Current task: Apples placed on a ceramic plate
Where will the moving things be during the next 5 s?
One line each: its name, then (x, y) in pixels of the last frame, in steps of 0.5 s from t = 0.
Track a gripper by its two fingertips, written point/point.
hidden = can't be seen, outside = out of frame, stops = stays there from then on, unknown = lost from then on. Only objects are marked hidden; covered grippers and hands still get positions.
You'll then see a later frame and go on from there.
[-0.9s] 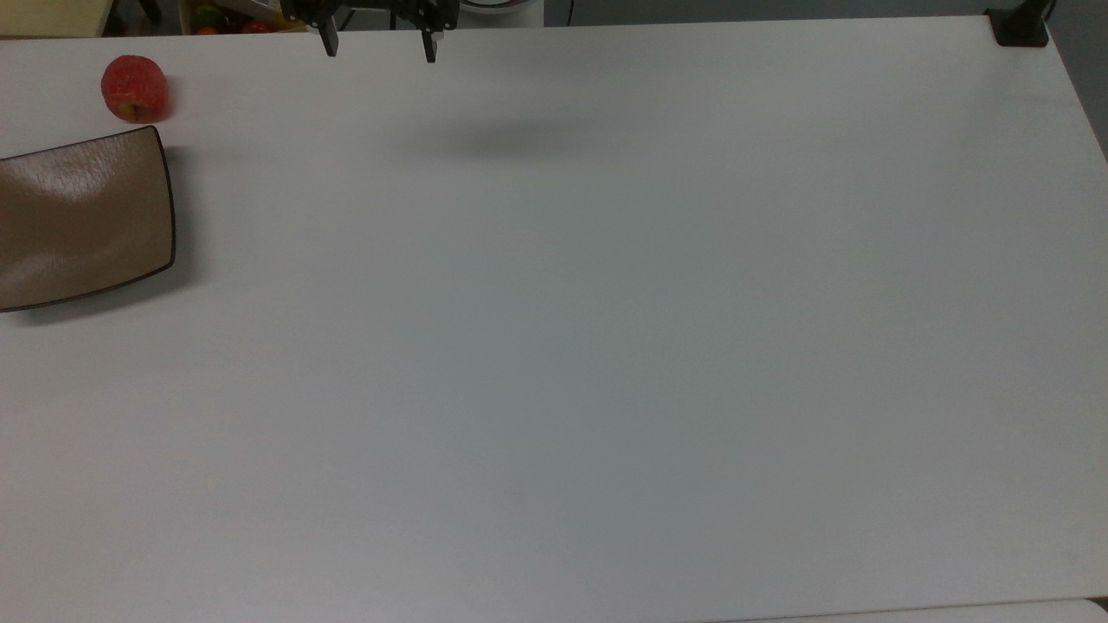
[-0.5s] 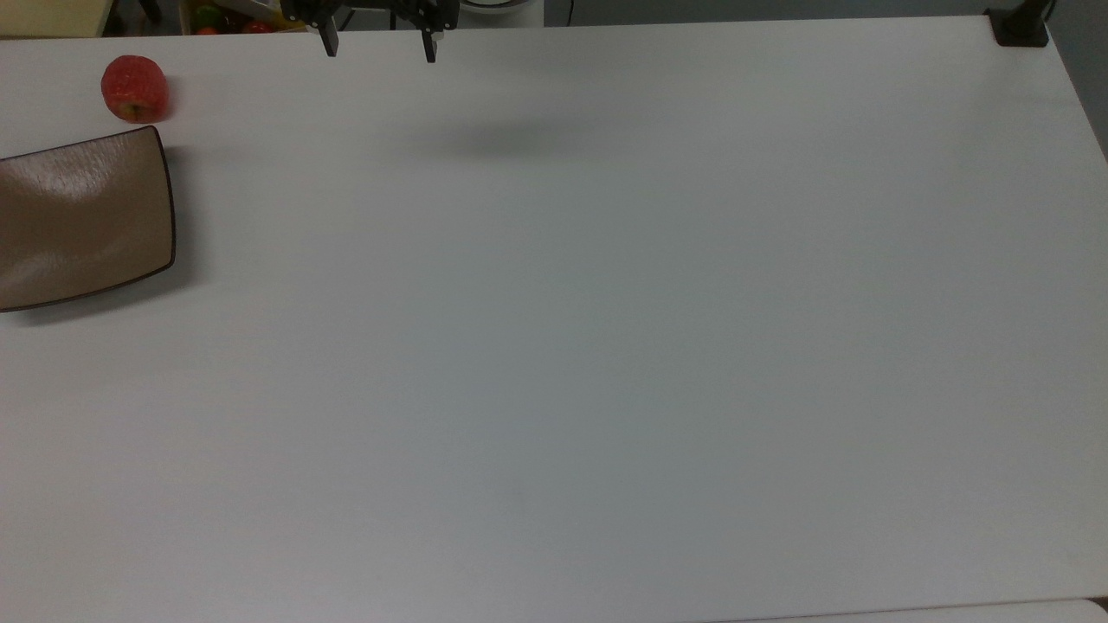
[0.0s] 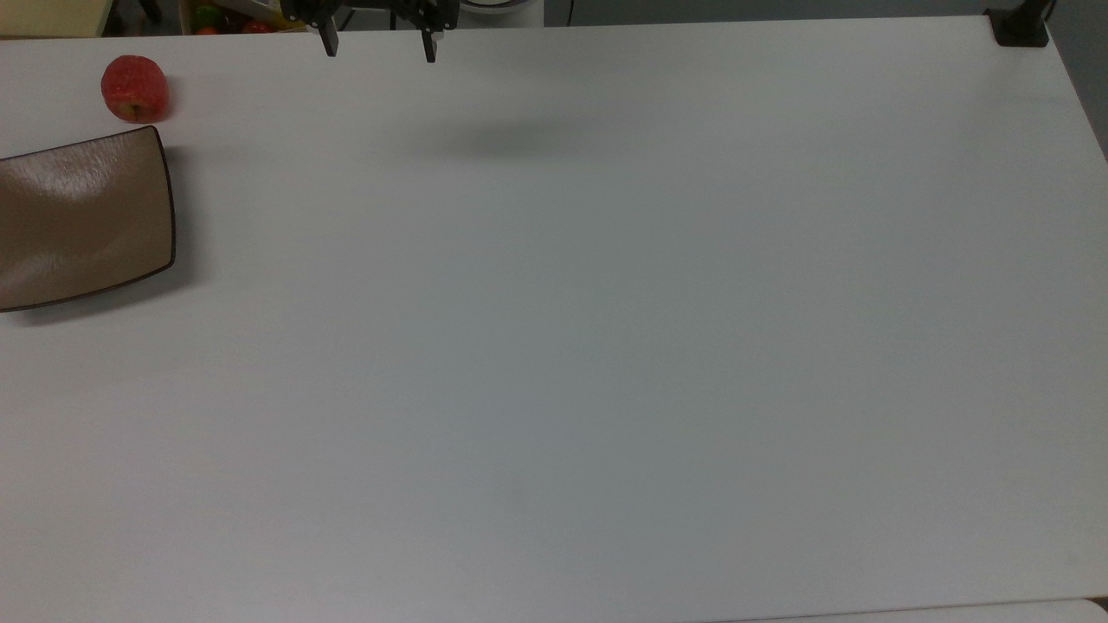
red apple: (135, 88) (135, 88) (135, 88) (135, 88) (135, 88) (135, 88) (113, 79) (79, 98) (74, 192) (73, 198) (85, 204)
black two-finger gripper: (331, 55)/(431, 62) (265, 45)/(363, 59) (153, 32)/(246, 48) (92, 42)/(178, 59) (97, 66)/(179, 78) (92, 87)/(171, 97) (77, 77)/(144, 86) (35, 70)/(107, 86) (6, 97)/(87, 125) (0, 102)/(79, 135) (55, 65)/(142, 89)

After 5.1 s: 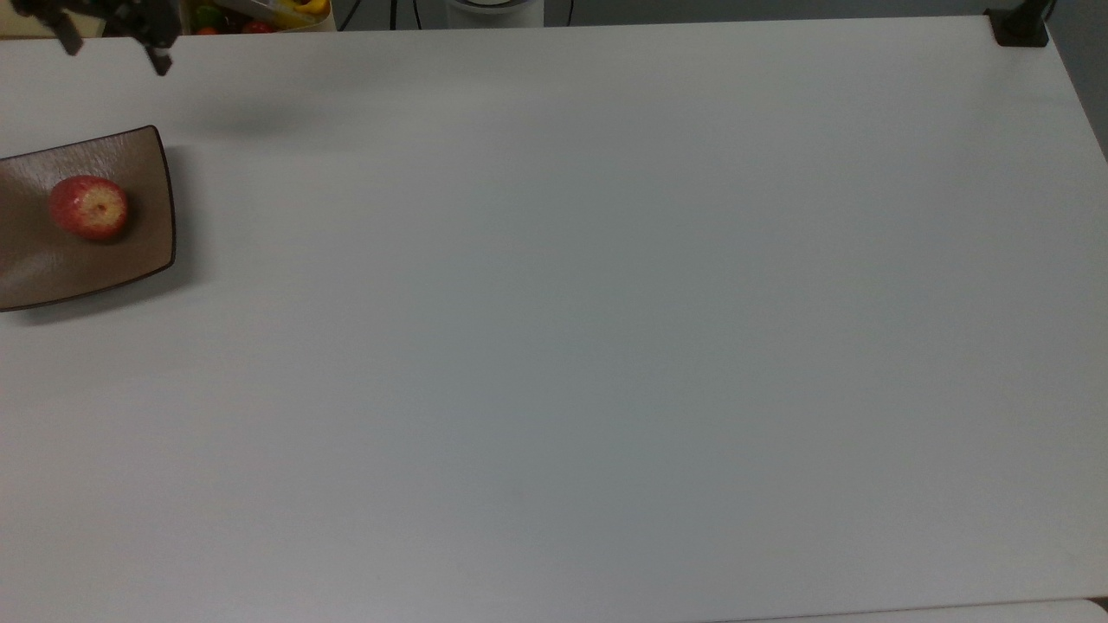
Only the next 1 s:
black two-finger gripper: (73, 54)/(163, 74) outside (381, 59)/(480, 59)

